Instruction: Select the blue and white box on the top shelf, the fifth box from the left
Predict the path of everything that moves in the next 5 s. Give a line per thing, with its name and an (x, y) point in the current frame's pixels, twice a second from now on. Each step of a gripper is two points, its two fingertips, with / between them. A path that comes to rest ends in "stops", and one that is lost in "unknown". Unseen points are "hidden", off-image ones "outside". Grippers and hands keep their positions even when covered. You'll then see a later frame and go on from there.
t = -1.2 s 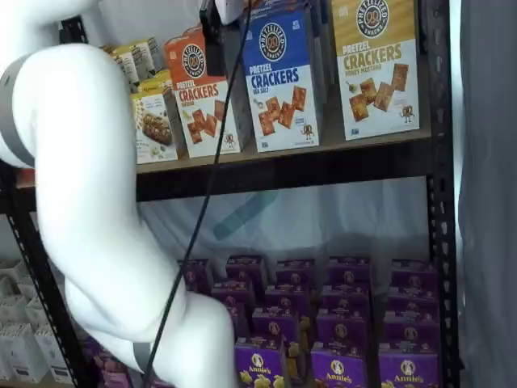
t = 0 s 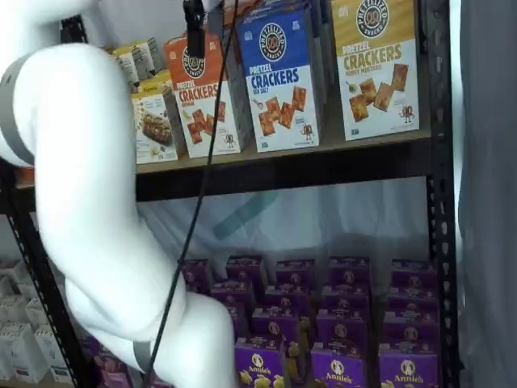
blue and white pretzel crackers box: (280, 81) (280, 81) (280, 81) (280, 81) (280, 81) (280, 81) (279, 81) (279, 82) (279, 82) (276, 83) (266, 85)
robot gripper: (195, 57)/(212, 50) (216, 38)/(231, 34) (237, 37)/(250, 33) (252, 42)/(265, 38) (257, 46)/(270, 40) (260, 51)/(272, 45) (263, 55)/(272, 50) (264, 59)/(272, 54) (265, 60)/(271, 56) (262, 60)/(269, 56) (251, 59)/(258, 55)

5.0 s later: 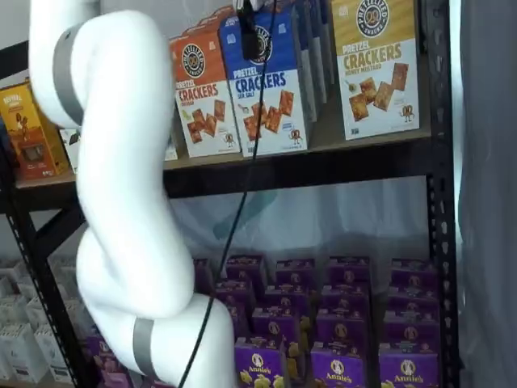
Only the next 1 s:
blue and white pretzel crackers box: (266, 85) (251, 101) (246, 121)
robot gripper: (251, 59)/(258, 55) (233, 74)/(242, 70) (229, 97)/(238, 91)

